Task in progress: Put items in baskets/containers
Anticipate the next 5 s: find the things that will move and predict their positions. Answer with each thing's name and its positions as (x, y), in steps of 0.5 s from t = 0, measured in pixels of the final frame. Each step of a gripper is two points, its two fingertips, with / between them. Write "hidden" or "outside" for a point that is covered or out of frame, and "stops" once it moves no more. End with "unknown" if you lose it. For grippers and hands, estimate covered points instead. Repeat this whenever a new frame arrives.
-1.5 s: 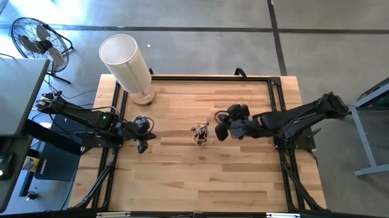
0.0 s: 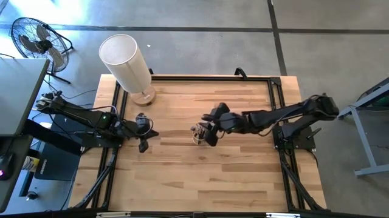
robot's left gripper: (158, 134)/(158, 134) (150, 133)/(150, 133) (151, 137)/(151, 137) (154, 139)/(154, 139) (152, 131)/(152, 131) (154, 125)/(154, 125) stops
robot's right gripper: (200, 124)/(202, 120) (203, 118)/(205, 114) (203, 117)/(205, 114) (203, 116)/(206, 113) (204, 117)/(207, 113) (208, 120)/(210, 117) (219, 123)/(220, 120) (228, 133)/(228, 133) (240, 132)/(240, 132) (245, 130)/(245, 130) (245, 132)/(245, 132)

